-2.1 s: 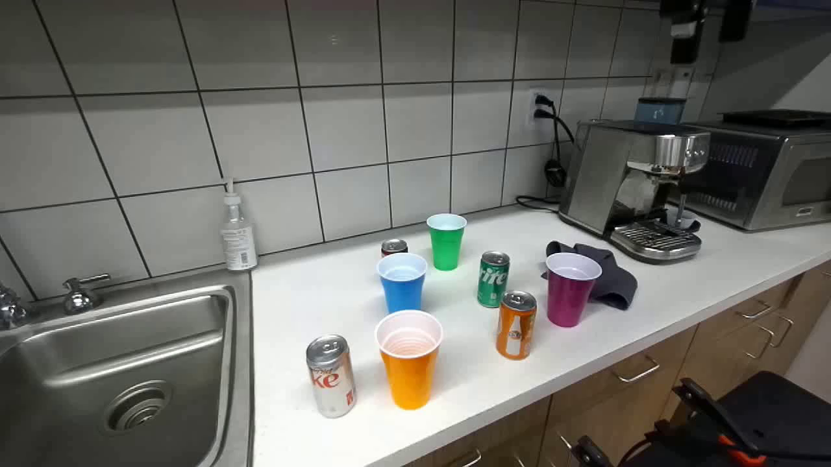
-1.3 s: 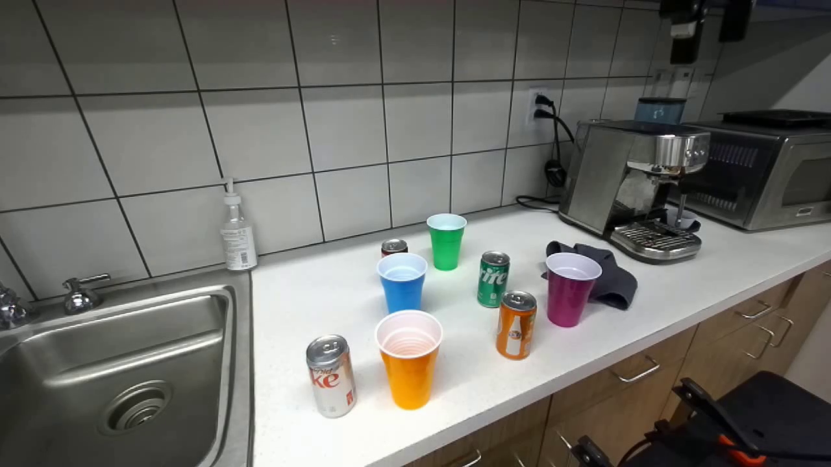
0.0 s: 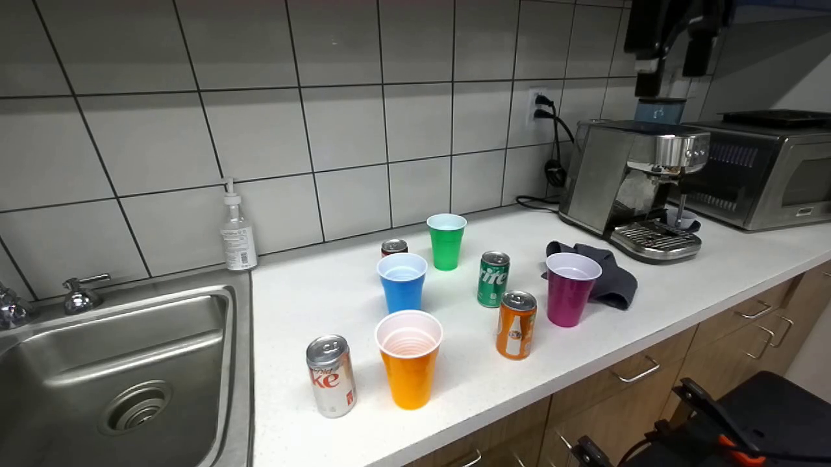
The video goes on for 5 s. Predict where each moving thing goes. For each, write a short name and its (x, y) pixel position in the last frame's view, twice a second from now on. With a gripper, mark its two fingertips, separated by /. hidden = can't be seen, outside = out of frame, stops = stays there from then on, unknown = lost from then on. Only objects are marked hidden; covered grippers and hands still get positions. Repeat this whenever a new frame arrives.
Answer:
gripper: (689, 74)/(650, 94) (651, 109)/(613, 127) (612, 142)/(572, 161) (590, 177)/(548, 200) (572, 197)/(532, 224) (572, 198)/(531, 224) (559, 211)/(509, 233) (531, 236)/(474, 254) (516, 265)/(456, 280) (509, 279)/(447, 293) (506, 290)/(445, 304)

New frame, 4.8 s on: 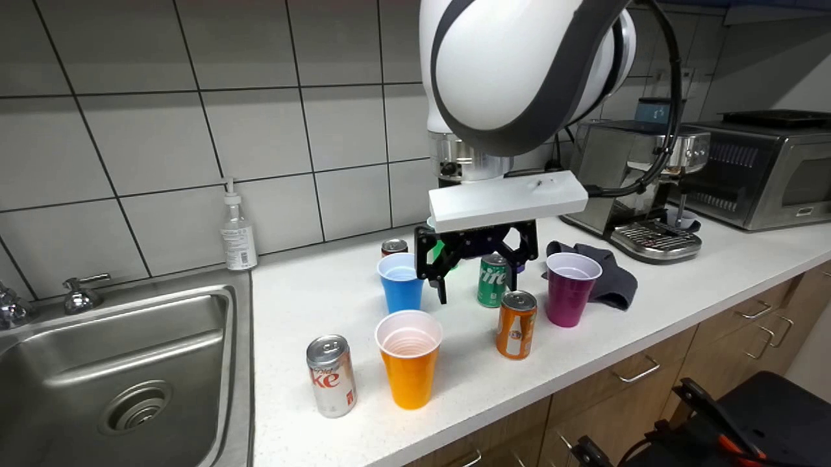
orange plastic cup: (409, 359) (409, 359) (409, 359) (409, 359) (409, 359) (409, 359) (409, 359) (412, 359) (415, 358) (412, 346) (411, 319)
gripper: (507, 285)/(446, 299) (502, 298)/(442, 313) (489, 307)/(429, 323) (481, 321)/(421, 339) (476, 330)/(417, 348) (476, 332)/(417, 349) (476, 331)/(418, 348) (465, 340)/(435, 348) (447, 341)/(442, 342) (442, 333)/(438, 333) (442, 309)/(438, 309)

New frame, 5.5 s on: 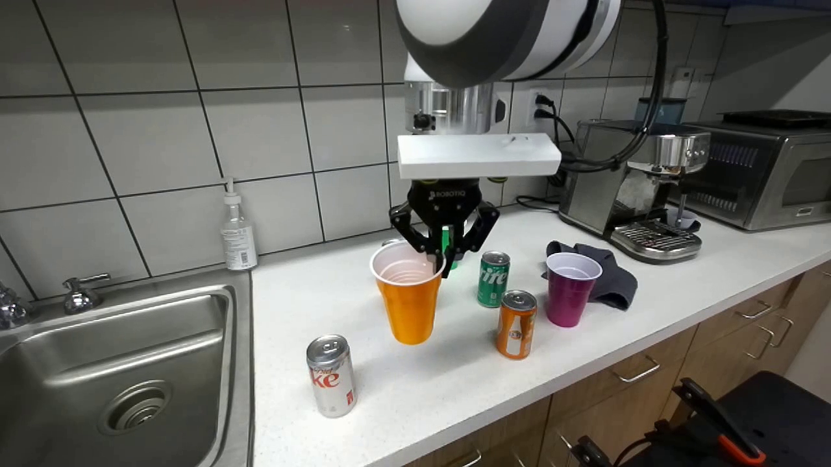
orange plastic cup: (409, 291) (412, 269) (415, 248) (413, 232) (407, 221) (400, 217) (396, 220) (392, 225) (393, 234) (396, 243) (400, 252)
gripper: (444, 275)/(439, 276) (453, 250)/(449, 251) (453, 230)/(449, 231) (447, 213)/(443, 214) (439, 203)/(435, 204) (430, 202)/(427, 202) (424, 205)/(421, 205) (419, 210)/(416, 210) (419, 218)/(416, 218) (421, 226)/(418, 227) (425, 235)/(422, 235)

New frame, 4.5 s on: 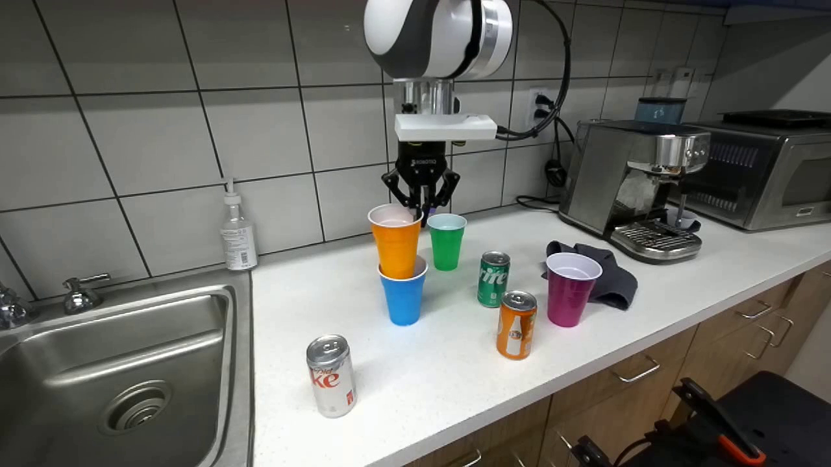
orange plastic cup: (396, 244) (400, 252) (401, 265) (401, 267) (401, 270) (403, 284) stops
gripper: (422, 227)/(419, 227) (425, 235)/(422, 236) (426, 247)/(423, 247) (427, 251)/(424, 252) (426, 254)/(423, 254) (430, 254)/(415, 256) (443, 244)/(404, 251) (448, 231)/(406, 238) (457, 219)/(416, 226) (462, 214)/(422, 221) (462, 214)/(422, 221)

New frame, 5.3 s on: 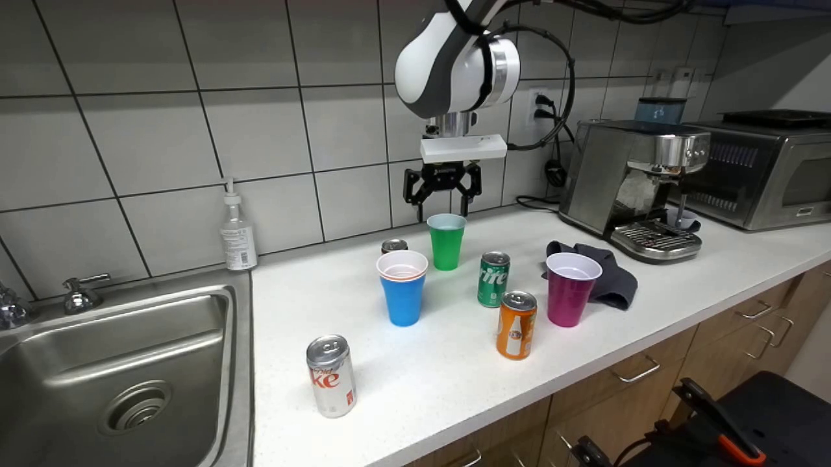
green plastic cup: (447, 241) (447, 241) (447, 241) (447, 241) (447, 241) (447, 241) (446, 241) (445, 241) (444, 238) (442, 230) (446, 224)
gripper: (462, 214)/(422, 221) (462, 216)/(423, 223) (462, 215)/(427, 223) (454, 213)/(423, 222) (448, 220)/(418, 229) (446, 224)/(415, 233) (439, 231)/(420, 237) (431, 234)/(429, 235) (431, 229)/(429, 230) (430, 220)/(429, 220) (433, 214)/(431, 214)

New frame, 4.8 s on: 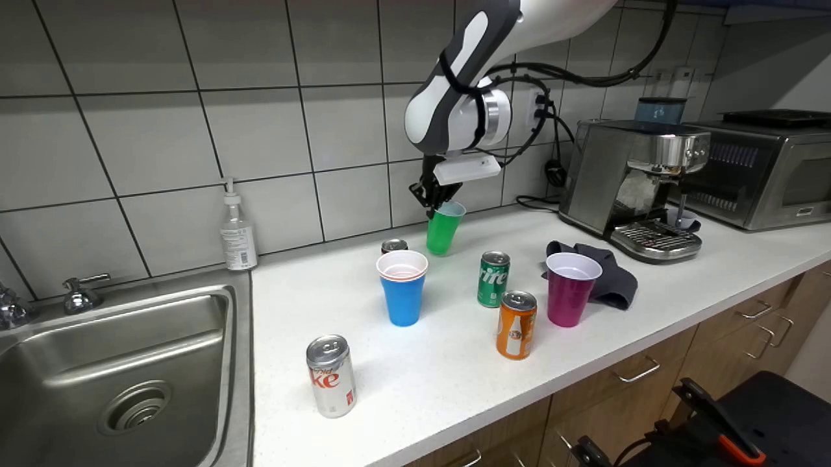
green plastic cup: (444, 227) (449, 220) (458, 218) (465, 207) (462, 204) (456, 204) (451, 202) (443, 198) (431, 199) (417, 201) (404, 204)
gripper: (432, 217)/(430, 217) (436, 209)/(434, 210) (445, 208)/(443, 208) (453, 195)/(451, 196) (452, 187)/(450, 187) (442, 190)/(440, 190) (436, 189)/(434, 190) (428, 183)/(426, 184) (415, 183)/(413, 183) (400, 187)/(398, 187) (389, 191)/(387, 192)

